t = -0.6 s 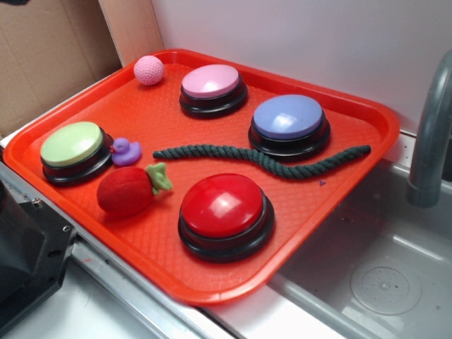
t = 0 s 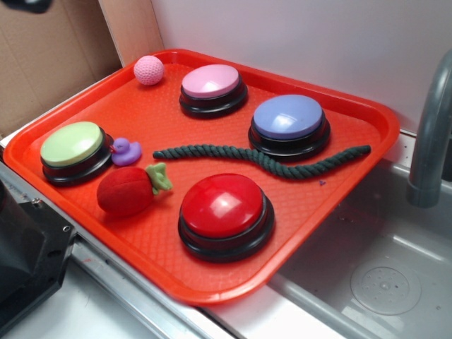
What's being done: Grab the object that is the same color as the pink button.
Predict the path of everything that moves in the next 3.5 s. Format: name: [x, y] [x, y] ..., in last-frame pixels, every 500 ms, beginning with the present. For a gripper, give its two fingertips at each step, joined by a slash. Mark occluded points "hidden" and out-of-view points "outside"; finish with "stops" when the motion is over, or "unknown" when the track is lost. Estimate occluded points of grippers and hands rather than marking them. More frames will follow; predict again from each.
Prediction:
pink golf ball: [149, 71] [149, 71] [149, 71] [150, 71] [150, 72] [150, 73] [141, 63] [132, 35]
robot's right gripper: [2, 0]/[40, 11] [68, 1]/[118, 2] [115, 43]/[163, 42] [132, 59]/[177, 58] [120, 53]/[163, 52] [145, 73]/[183, 68] [142, 72]/[168, 69] [135, 42]/[158, 46]

